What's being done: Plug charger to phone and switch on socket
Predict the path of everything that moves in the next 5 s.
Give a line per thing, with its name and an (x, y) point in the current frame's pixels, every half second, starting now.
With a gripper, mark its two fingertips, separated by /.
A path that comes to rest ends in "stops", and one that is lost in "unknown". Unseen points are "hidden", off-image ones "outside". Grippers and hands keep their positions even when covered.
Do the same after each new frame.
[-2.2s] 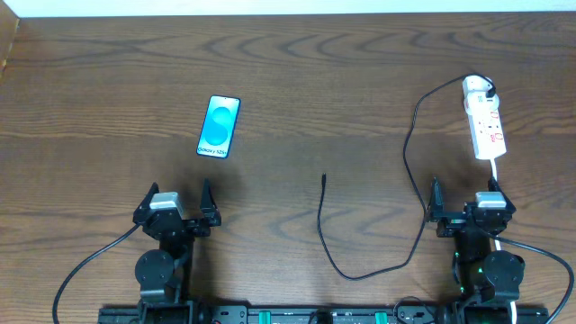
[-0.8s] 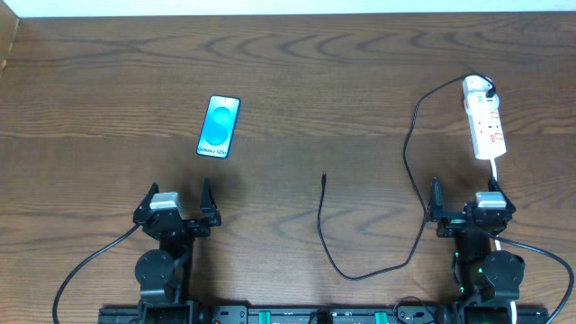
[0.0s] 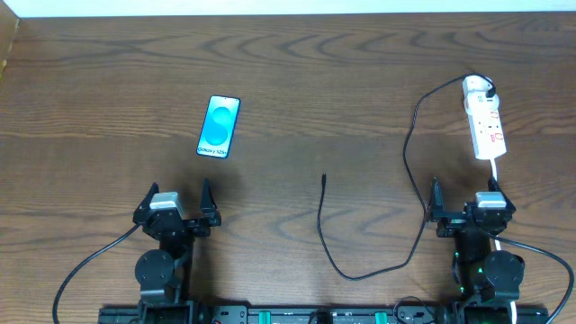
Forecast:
robot's left gripper: (159, 182)/(207, 181) (159, 182)/(207, 181) (159, 182)/(207, 181) (159, 182)/(207, 181) (159, 182)/(207, 181) (159, 182)/(207, 181) (159, 182)/(207, 181) (159, 184)/(207, 182) (149, 155)/(201, 154) (146, 111)/(199, 111) (157, 102)/(205, 103)

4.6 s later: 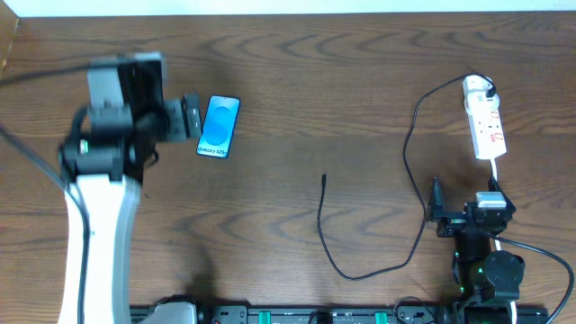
robot's left gripper: (146, 103)/(199, 103) (161, 112)/(207, 112) (172, 124)/(209, 125) (171, 121)/(212, 122) (196, 115)/(198, 115) (179, 117)/(218, 118) (192, 128)/(230, 129) (195, 119)/(233, 121) (196, 114)/(233, 116) stops

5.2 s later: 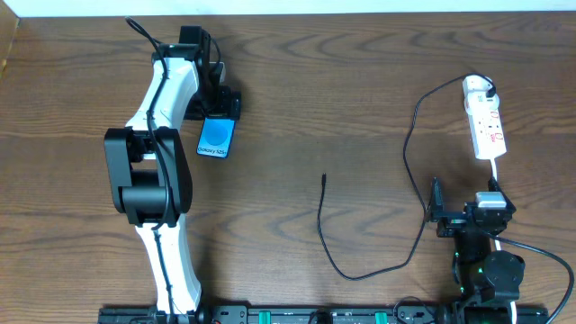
robot's left gripper: (197, 113)/(234, 115) (200, 115)/(237, 118) (202, 115)/(239, 119) (203, 117)/(239, 121) (202, 117)/(238, 121) (202, 122)/(238, 127) (202, 122)/(238, 127) (202, 123)/(238, 129) stops

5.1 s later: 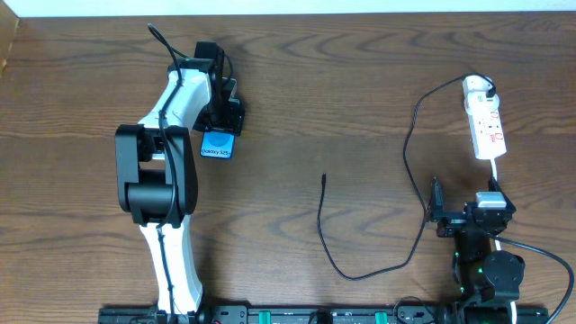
robot's left gripper: (205, 125)/(234, 131) (205, 125)/(234, 131) (205, 125)/(233, 131) (206, 125)/(232, 131) (206, 125)/(232, 131) (206, 125)/(232, 131) (206, 126)/(232, 131) (206, 126)/(232, 131) (205, 121)/(232, 127) (208, 121)/(236, 125) (234, 125)/(235, 125)

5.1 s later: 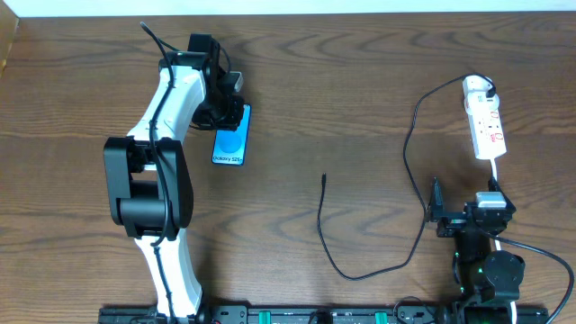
robot's left gripper: (232, 125)/(234, 125) (214, 123)/(248, 127) (207, 120)/(243, 125) (207, 116)/(244, 121) (210, 118)/(246, 124) (212, 120)/(248, 126) (212, 122)/(249, 126) (213, 127)/(249, 132) stops

